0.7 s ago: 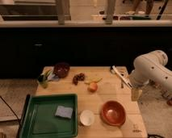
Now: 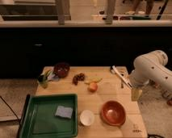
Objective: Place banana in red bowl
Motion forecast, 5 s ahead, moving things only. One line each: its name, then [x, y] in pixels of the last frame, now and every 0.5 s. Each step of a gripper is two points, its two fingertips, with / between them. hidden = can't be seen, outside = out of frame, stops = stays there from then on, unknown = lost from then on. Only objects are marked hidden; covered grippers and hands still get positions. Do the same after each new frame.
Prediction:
robot's right gripper: [133, 100]/[128, 81] [133, 100]/[128, 81] [131, 99]/[127, 80] [127, 95]/[122, 77] [122, 91]/[118, 74] [120, 88]/[117, 72] [117, 87]/[116, 71] [115, 85]/[115, 70] [116, 84]/[116, 70] [116, 84]/[116, 70] [120, 84]/[120, 70]

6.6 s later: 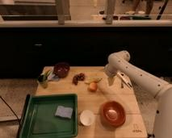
yellow banana: [94, 81] [94, 81] [94, 81] [94, 81] [94, 81] [94, 80] [96, 82] [98, 84] [101, 86] [104, 88] [106, 90]
robot's right gripper: [109, 86]/[100, 72] [106, 86]/[96, 74] [104, 87]/[93, 76] [102, 88]/[91, 77] [101, 87]/[90, 76] [98, 85]/[92, 79] [96, 81]/[95, 80] [100, 77]/[99, 76] [103, 75]/[102, 74] [105, 77]/[104, 76] [109, 81]/[109, 80]

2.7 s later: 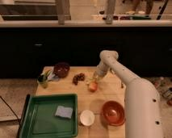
yellow banana: [94, 80] [97, 82] [99, 85] [102, 87] [105, 89] [107, 91] [110, 93] [113, 96] [115, 98] [118, 100] [120, 102]
robot's right gripper: [96, 84]/[93, 80] [97, 79]/[97, 79] [100, 75]/[100, 75] [104, 76]/[104, 75] [107, 78]/[106, 77] [110, 80]/[109, 80] [113, 85]/[113, 84] [116, 89]/[115, 88] [119, 92]/[118, 91] [120, 96]/[120, 95] [123, 101]/[122, 100]

